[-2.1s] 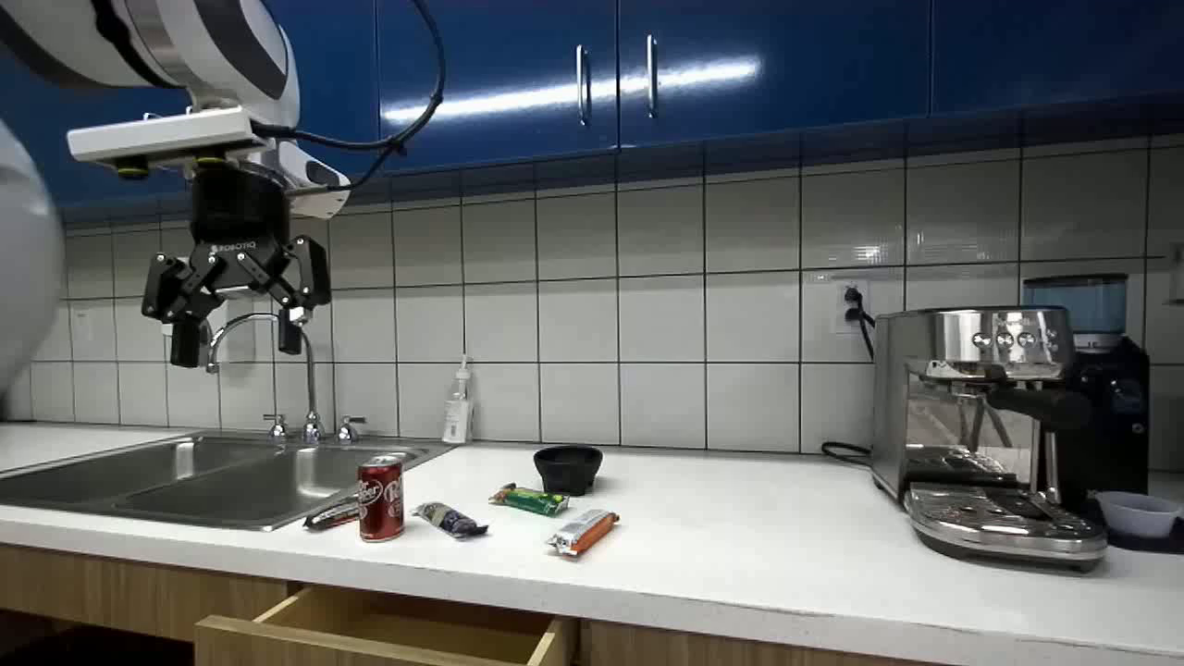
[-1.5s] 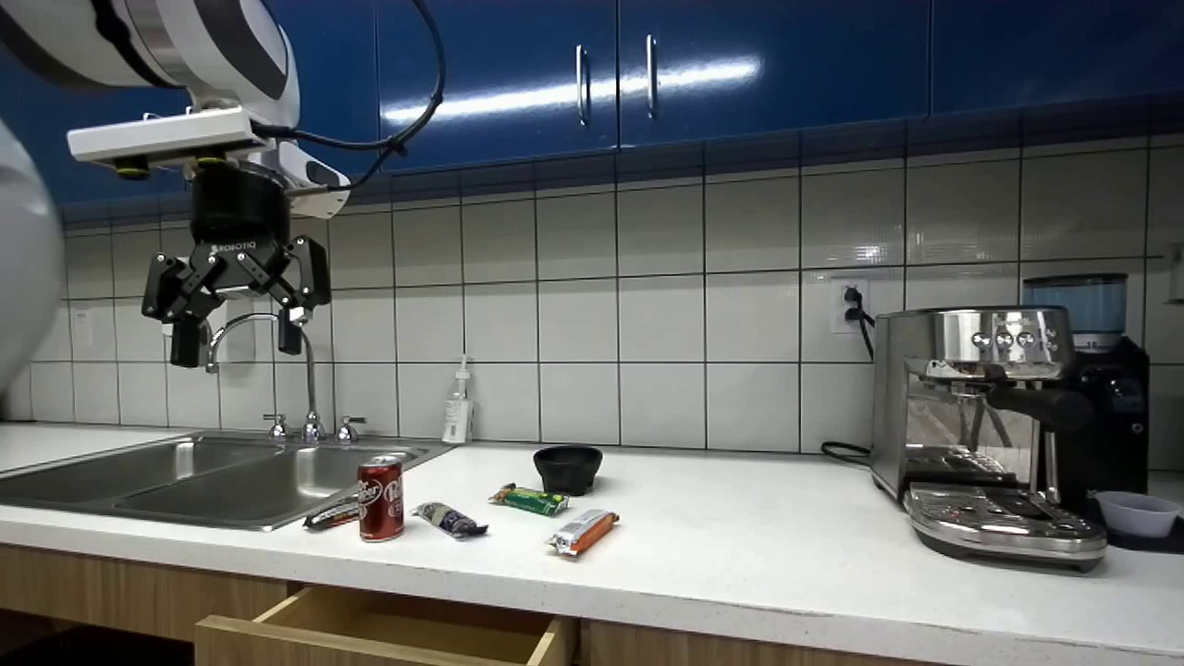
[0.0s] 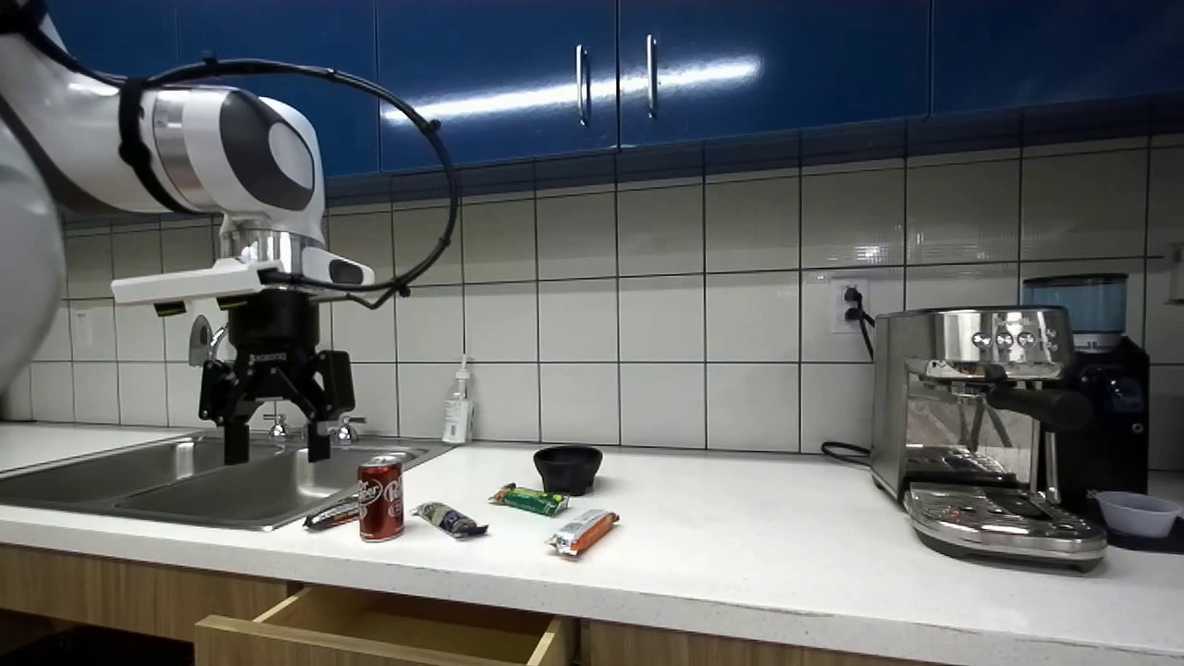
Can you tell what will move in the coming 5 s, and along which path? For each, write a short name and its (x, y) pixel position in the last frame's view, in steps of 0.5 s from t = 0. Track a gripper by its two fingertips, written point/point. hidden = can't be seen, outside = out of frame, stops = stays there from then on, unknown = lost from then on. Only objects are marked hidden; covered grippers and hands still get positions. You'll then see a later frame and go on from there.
gripper: (321, 459)/(241, 463) (333, 519)/(258, 518) (356, 562)/(287, 556) (394, 580)/(328, 575) (409, 584)/(345, 579) (414, 582)/(346, 582) (418, 602)/(347, 608) (421, 615)/(350, 620) (416, 625)/(345, 627) stops

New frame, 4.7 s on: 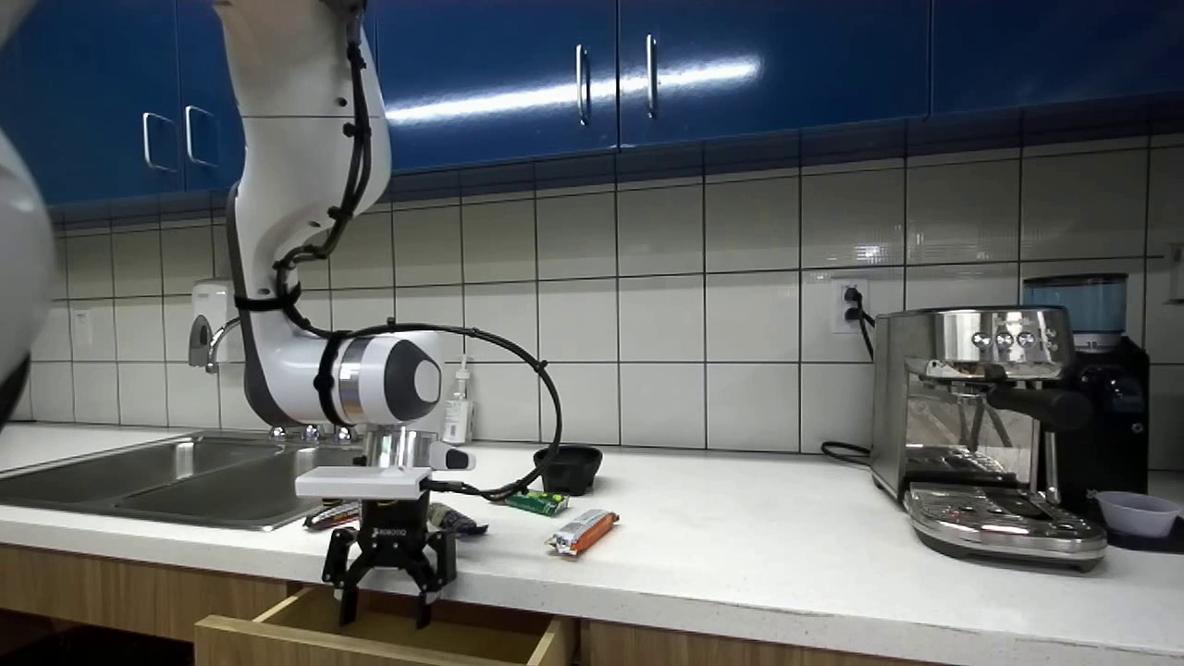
wooden drawer: (392, 640) (392, 640) (392, 640) (392, 640) (392, 640) (391, 640) (387, 643) (377, 649) (367, 655) (360, 659) (358, 661)
gripper: (422, 625)/(350, 624) (423, 626)/(350, 625) (422, 629)/(350, 627) (422, 629)/(350, 628) (420, 638)/(348, 636) (417, 647)/(344, 644) (410, 655)/(338, 649) outside outside outside outside

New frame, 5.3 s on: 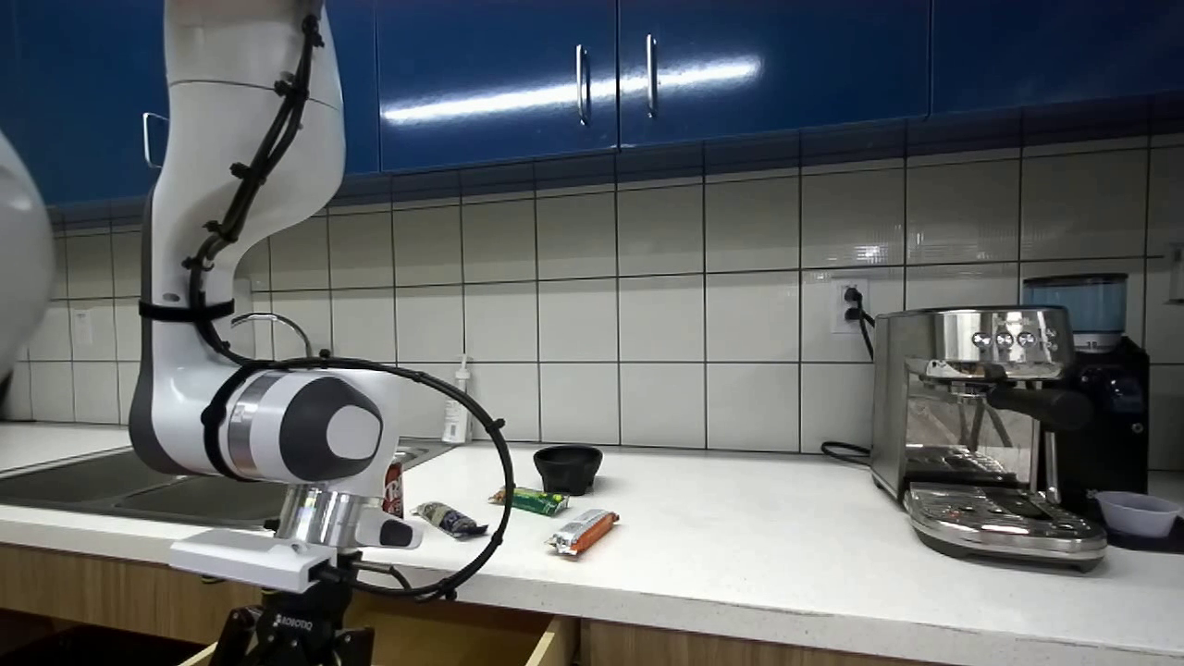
gripper: outside outside outside outside (291, 656)/(231, 637) (296, 610)/(245, 592) (307, 574)/(259, 557) (303, 549)/(254, 535) (298, 537)/(248, 526) (312, 527)/(263, 518) (326, 527)/(280, 518)

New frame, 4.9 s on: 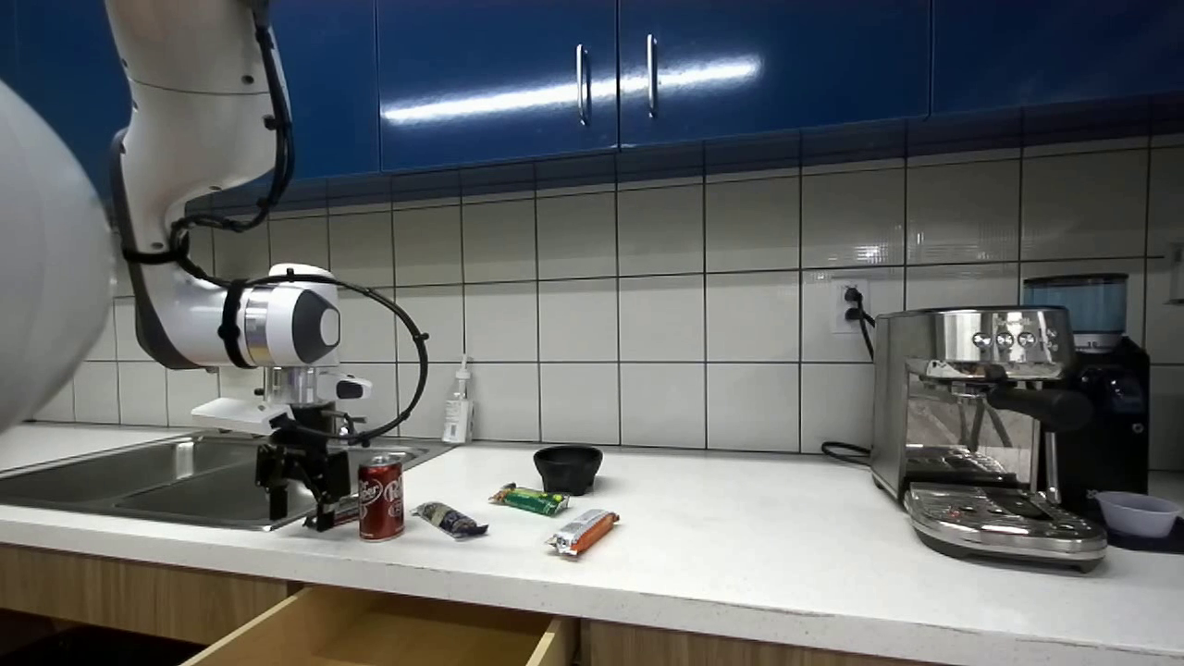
dark wrapped snack bar: (342, 512) (342, 512) (342, 512) (342, 512) (342, 512) (342, 512) (342, 512) (342, 510) (344, 504) (349, 488) (352, 469)
gripper: (326, 527)/(279, 519) (326, 518)/(280, 510) (329, 510)/(283, 503) (343, 512)/(299, 506) (365, 519)/(324, 514) (368, 515)/(326, 510) (364, 516)/(332, 512) (354, 513)/(346, 512) (362, 511)/(355, 510) (365, 495)/(358, 494) (367, 476)/(360, 475)

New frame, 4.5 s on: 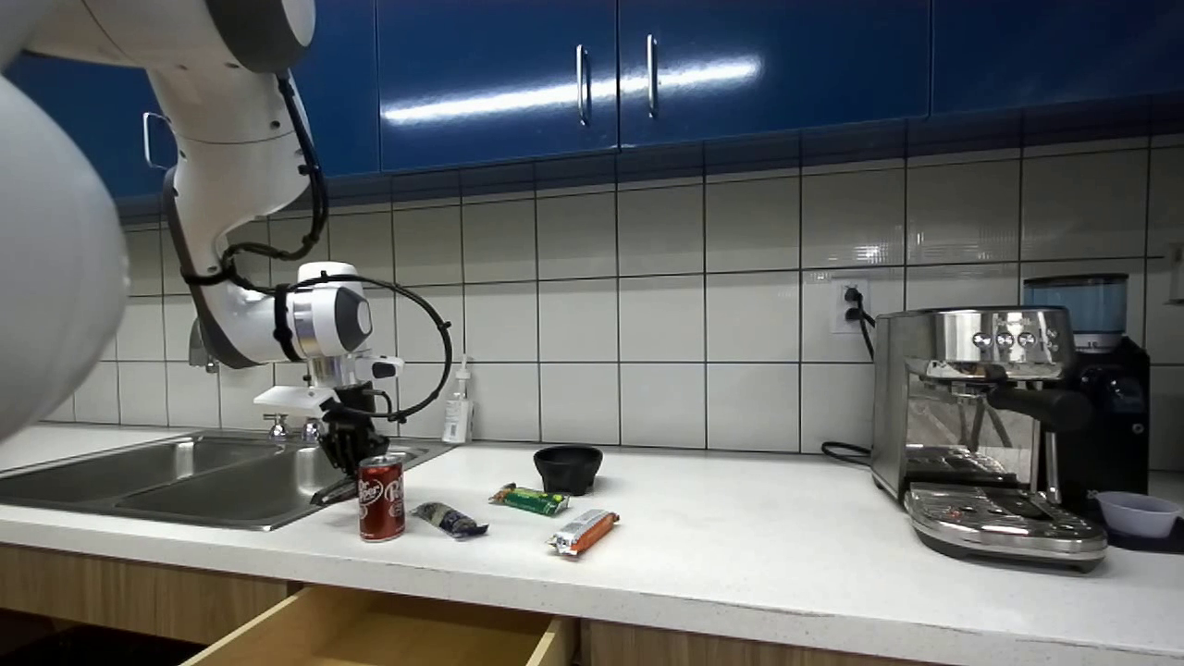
dark wrapped snack bar: (350, 487) (352, 468) (355, 450) (364, 441) (372, 433) (376, 463) (377, 495) (361, 546) (344, 596) (331, 636) hidden
gripper: (365, 494)/(358, 493) (367, 475)/(360, 474) (368, 455)/(361, 454) (372, 442)/(365, 442) (387, 440)/(380, 439) (396, 461)/(389, 460) (396, 502)/(390, 500) (380, 562)/(374, 560) (354, 625)/(349, 620) (343, 656)/(339, 649) outside

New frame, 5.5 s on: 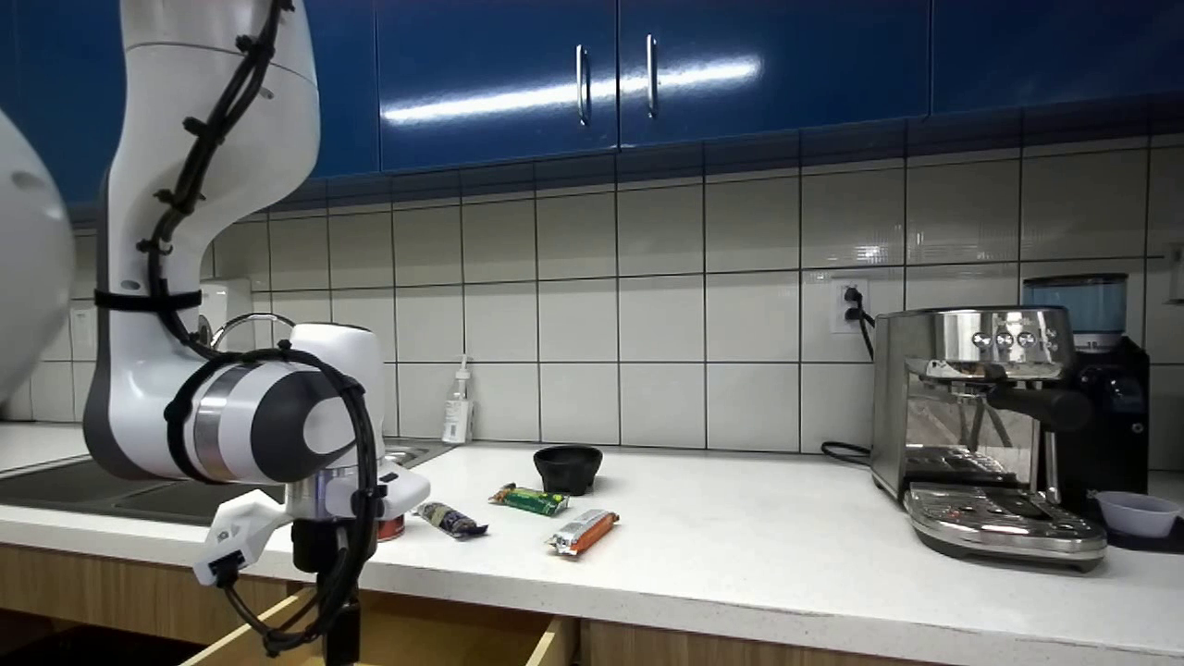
gripper: outside/(331, 651) (368, 650)/(346, 607) (383, 619)/(346, 590) (389, 576)/(342, 558) (405, 547)/(349, 541) (439, 538)/(371, 543) (465, 543)/(394, 551) (488, 515)/(419, 527) (503, 506)/(434, 522) stops

